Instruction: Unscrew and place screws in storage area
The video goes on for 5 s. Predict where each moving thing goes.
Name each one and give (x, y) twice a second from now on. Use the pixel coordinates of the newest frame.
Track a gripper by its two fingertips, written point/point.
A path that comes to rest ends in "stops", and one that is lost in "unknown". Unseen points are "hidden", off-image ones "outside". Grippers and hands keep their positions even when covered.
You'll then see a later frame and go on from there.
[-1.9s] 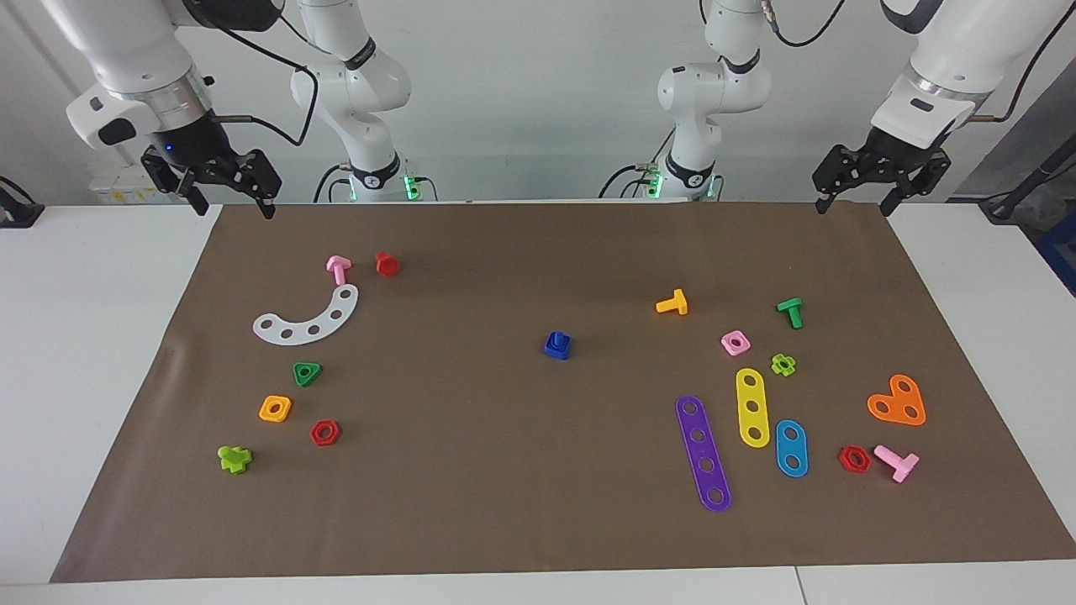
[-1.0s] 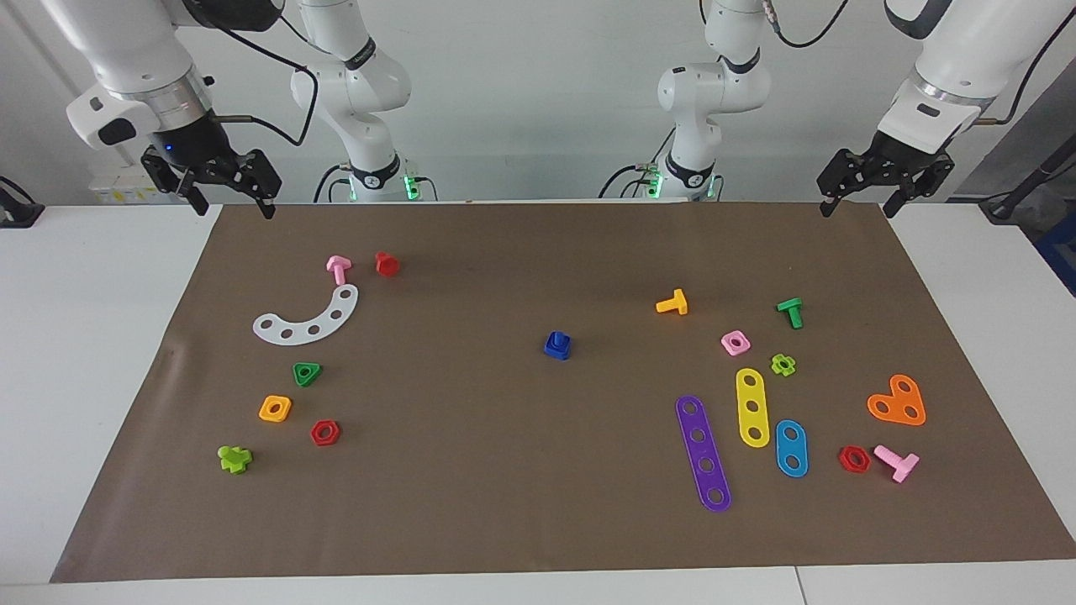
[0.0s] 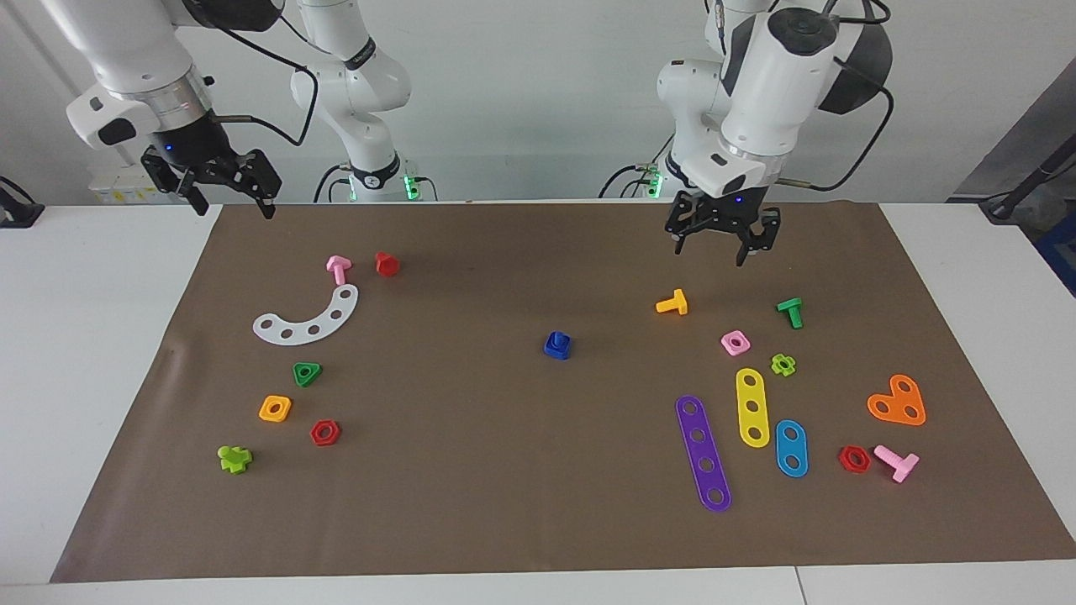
blue square nut: (558, 341) (558, 341) (558, 341) (558, 341) (558, 341) (558, 341) (559, 340) (567, 328) (607, 333) (663, 352) (681, 356)
robot's left gripper: (677, 252)/(733, 262) (596, 282)/(646, 294) (562, 303)/(608, 318) (543, 328)/(586, 341) (538, 332)/(577, 345) (543, 335)/(573, 345) (550, 341)/(571, 346) (551, 331)/(573, 336) (590, 330)/(613, 333) (653, 353)/(676, 353) (676, 351)/(698, 350)
robot's right gripper: (205, 210)/(267, 214) (205, 210)/(267, 214) (205, 210)/(267, 214) (205, 210)/(267, 214) (205, 210)/(267, 214) (205, 210)/(267, 214) (205, 210)/(267, 214) (205, 210)/(267, 214) (205, 209)/(267, 213) (242, 220)/(305, 218) (412, 292)/(470, 288)

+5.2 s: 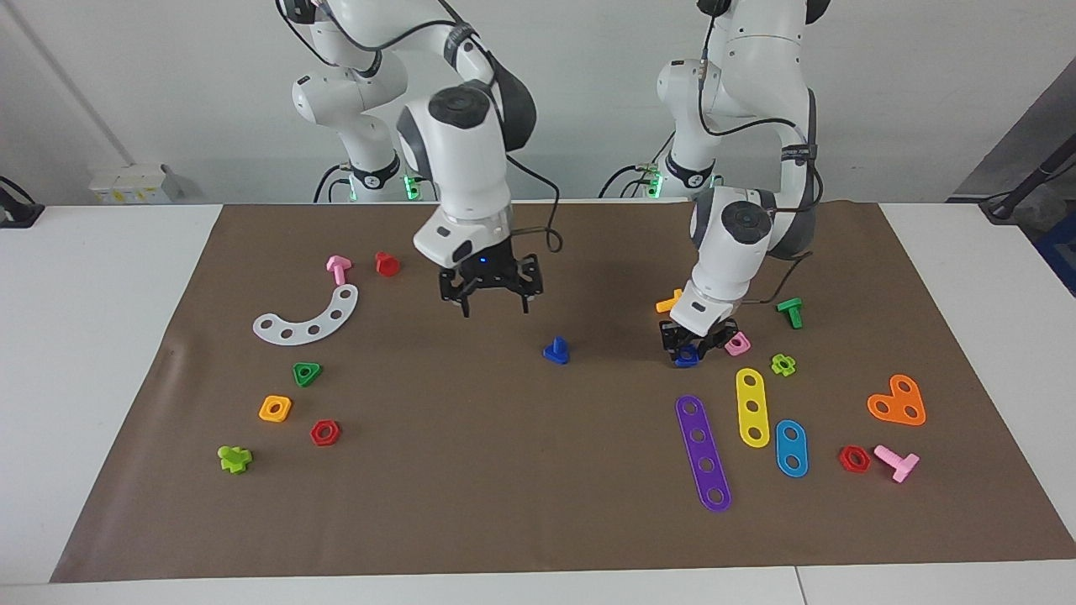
blue screw: (557, 350) (557, 350) (557, 350) (557, 350) (557, 350) (557, 350) (557, 350) (557, 350) (555, 349) (531, 349) (408, 361)
robot's left gripper: (676, 353)/(700, 352) (673, 345)/(718, 343) (748, 305)/(799, 305) (815, 261)/(873, 262) (831, 219)/(895, 221) (817, 218)/(879, 220) stops
robot's right gripper: (469, 314)/(523, 311) (533, 349)/(580, 342) (532, 355)/(571, 349) (539, 353)/(570, 348) (544, 352)/(568, 348) (549, 350)/(568, 346) (551, 350)/(566, 347) (551, 351)/(567, 348) (551, 351)/(560, 349) (537, 347)/(547, 345) (397, 360)/(409, 360)

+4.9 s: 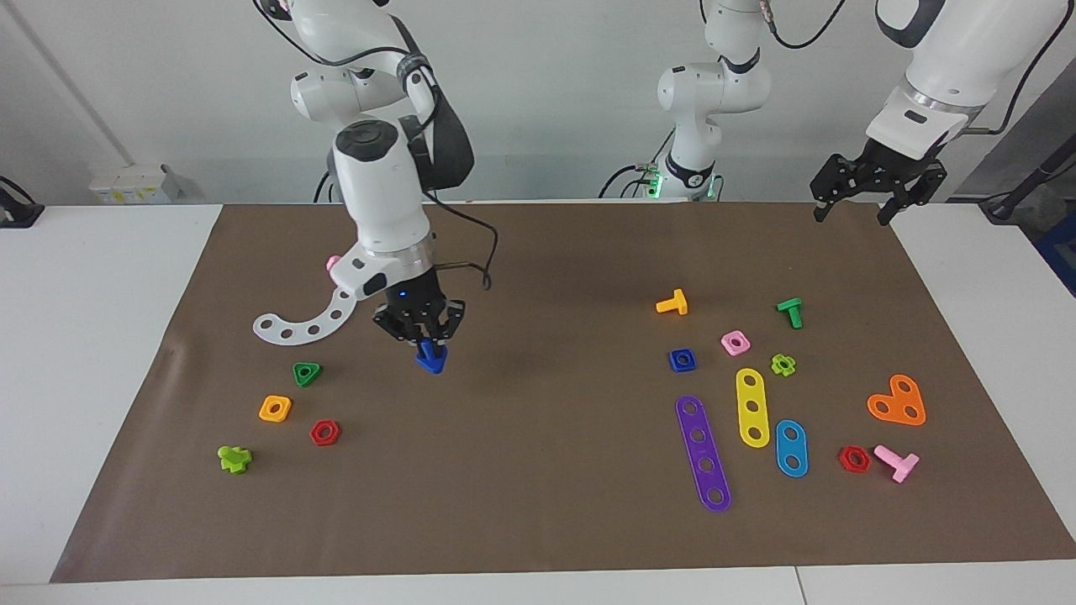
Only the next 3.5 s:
blue screw: (430, 356) (348, 373) stops
robot's right gripper: (426, 354)/(438, 354) (339, 374)/(349, 373) (339, 373)/(349, 372) (322, 373)/(359, 370) (239, 335)/(295, 336) (170, 222)/(234, 230) (192, 207)/(254, 213) (200, 208)/(264, 212)

